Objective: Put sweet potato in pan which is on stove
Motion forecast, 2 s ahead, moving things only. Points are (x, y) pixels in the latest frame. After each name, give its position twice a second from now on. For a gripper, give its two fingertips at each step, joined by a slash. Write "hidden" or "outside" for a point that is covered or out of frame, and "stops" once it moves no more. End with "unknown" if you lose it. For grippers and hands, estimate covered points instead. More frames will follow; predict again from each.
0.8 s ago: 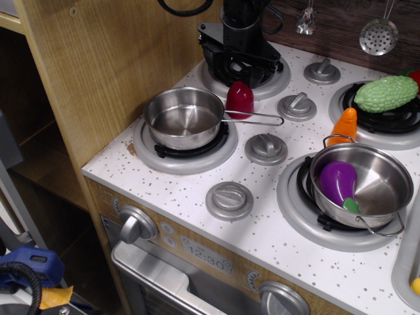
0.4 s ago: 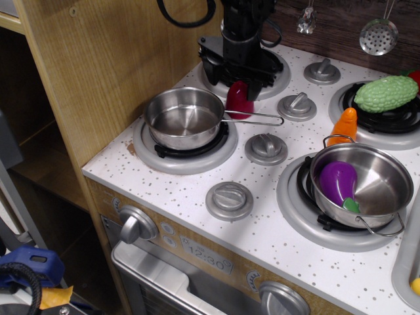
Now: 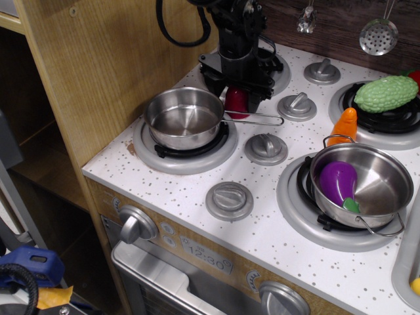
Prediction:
dark red toy sweet potato: (238, 101) (237, 101) (224, 68) (201, 59) (184, 87)
black robot gripper: (216, 98)/(252, 112) (220, 101)/(253, 112) (208, 65)/(240, 81) (184, 53)/(219, 73) (165, 82)/(203, 99)

